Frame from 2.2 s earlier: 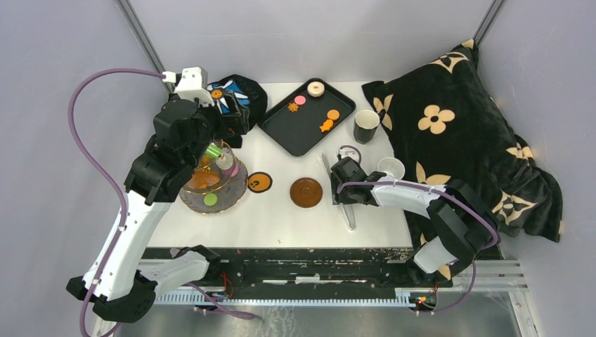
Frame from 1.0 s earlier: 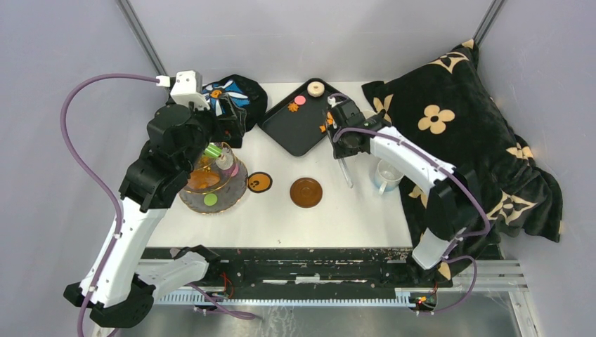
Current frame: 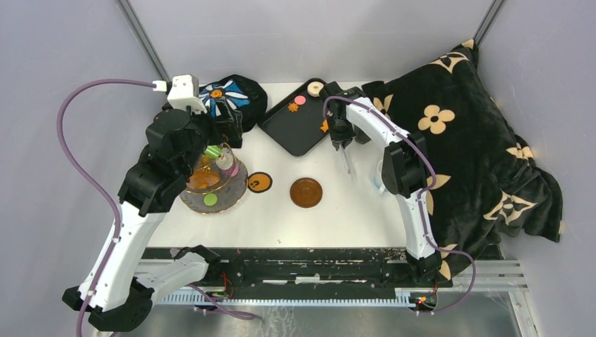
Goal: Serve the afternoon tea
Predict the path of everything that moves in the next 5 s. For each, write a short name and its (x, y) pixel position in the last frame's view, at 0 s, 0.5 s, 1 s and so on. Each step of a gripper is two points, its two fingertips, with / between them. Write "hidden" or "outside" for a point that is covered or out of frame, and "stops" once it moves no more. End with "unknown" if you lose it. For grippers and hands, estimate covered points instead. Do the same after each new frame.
metal tongs: (343, 145) (336, 147) (330, 146) (328, 138) (325, 137) (321, 134) (317, 126) (307, 137) (290, 162) (277, 174) (270, 179)
orange fish-shaped cookie: (326, 126) (318, 130) (312, 132) (313, 130) (312, 130) (309, 130) (302, 120) (292, 128) (275, 154) (260, 168) (253, 175)
right gripper: (336, 149)/(347, 146) (331, 151)/(342, 146) (327, 150)/(337, 143) (325, 144)/(333, 137) (322, 142)/(331, 135) (319, 139)/(327, 132) (317, 131)/(324, 124) (308, 143)/(315, 134) (292, 168)/(297, 159) (279, 181)/(283, 171) (270, 186)/(275, 176)

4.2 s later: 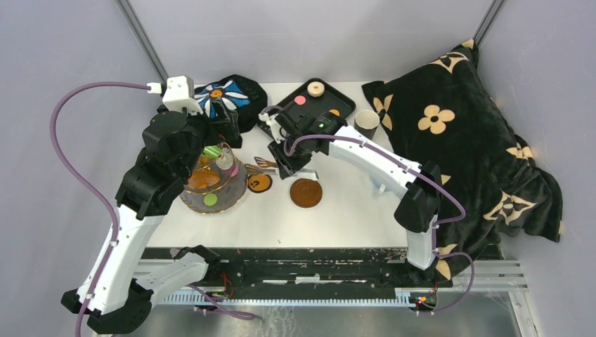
metal tongs: (280, 171) (274, 176) (267, 181) (261, 186) (264, 196) (267, 201) (267, 201) (267, 203) (290, 199) (335, 194) (351, 191)
orange fish-shaped cookie: (264, 164) (256, 171) (249, 178) (242, 185) (235, 192) stops
left gripper: (237, 138)/(226, 142) (237, 137)/(225, 141) (236, 137)/(224, 141) (235, 137)/(224, 141) (235, 137)/(223, 141) (235, 137)/(224, 141) (236, 137)/(225, 141) (237, 138)/(226, 141) (244, 138)/(234, 145) (286, 134)/(282, 160) (300, 151)/(298, 172)
right gripper: (283, 178)/(288, 168) (275, 183)/(279, 173) (266, 188)/(271, 178) (258, 194)/(262, 182) (261, 192)/(260, 180) (267, 191)/(255, 178) (267, 200)/(255, 186) (271, 204)/(261, 189) (297, 203)/(289, 191) (337, 197)/(345, 191) (349, 183)/(364, 181)

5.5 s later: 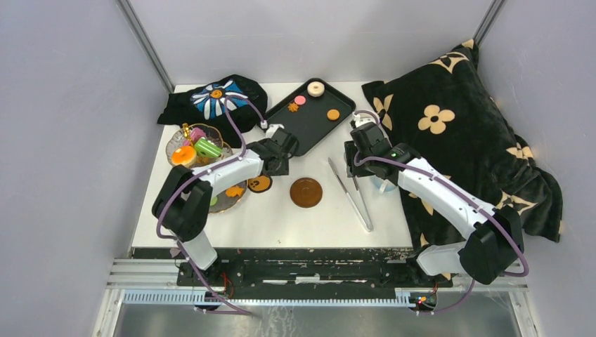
orange coaster with black rim: (260, 182) (260, 182) (261, 193) (261, 200) stops
white and pale blue mug: (388, 174) (388, 174) (388, 174) (388, 174) (388, 174) hidden hidden hidden (260, 189) stops
left gripper: (287, 165)/(284, 175) (271, 163)/(255, 169) (274, 178)/(255, 183) (281, 181)/(261, 188) (296, 133)/(300, 163) (298, 135)/(301, 166) (291, 127)/(291, 157) (280, 113)/(274, 141) (269, 99)/(257, 126) (267, 105)/(254, 131) (264, 111)/(251, 135)
right gripper: (348, 176)/(364, 174) (347, 180)/(363, 178) (348, 181)/(364, 179) (354, 179)/(369, 177) (377, 170)/(392, 177) (374, 182)/(391, 190) (348, 186)/(363, 195) (307, 186)/(319, 198) (265, 186)/(275, 200) (264, 189)/(274, 203) (263, 191)/(273, 205)

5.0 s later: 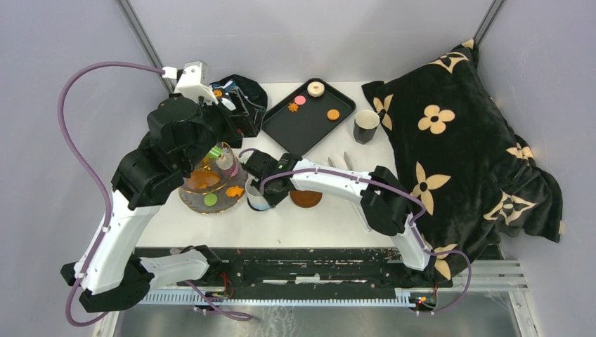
left gripper: (264, 111)/(251, 135) (264, 111)/(251, 136) (271, 111)/(262, 133) (286, 108)/(283, 137) (297, 105)/(298, 141) (298, 108)/(298, 143) (298, 108)/(298, 143) (298, 109)/(298, 146) (297, 110)/(297, 147) stops
right gripper: (263, 191)/(273, 205) (256, 194)/(267, 209) (271, 177)/(286, 198) (332, 141)/(346, 156) (381, 104)/(394, 113) (374, 106)/(387, 113) (378, 119)/(389, 127) (379, 127)/(391, 134) (372, 120)/(381, 139) (369, 117)/(376, 140) (370, 124)/(373, 141)

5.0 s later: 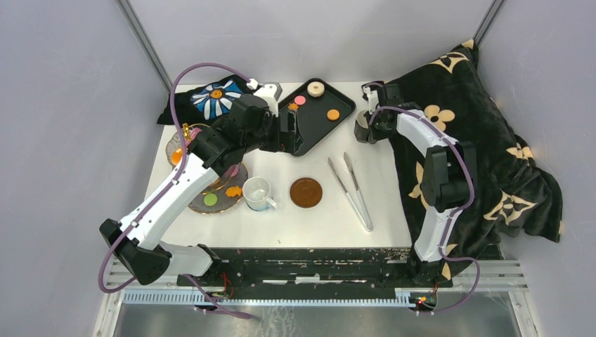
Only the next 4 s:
dark mug with cream interior: (367, 127) (345, 131) (318, 162) (305, 179) stops
left gripper: (296, 115)/(297, 150) (284, 113)/(288, 151) (277, 114)/(282, 152) (277, 115)/(281, 154) (276, 115)/(280, 154) (276, 115)/(280, 154) (274, 113)/(279, 152) (268, 113)/(273, 151) (262, 113)/(268, 151)
right gripper: (370, 124)/(373, 141) (348, 129)/(353, 151) (320, 159)/(328, 180) (307, 176)/(316, 196) (304, 179)/(314, 198) (303, 178)/(314, 198) (301, 171)/(316, 195) (342, 151)/(357, 168) (386, 132)/(400, 141)

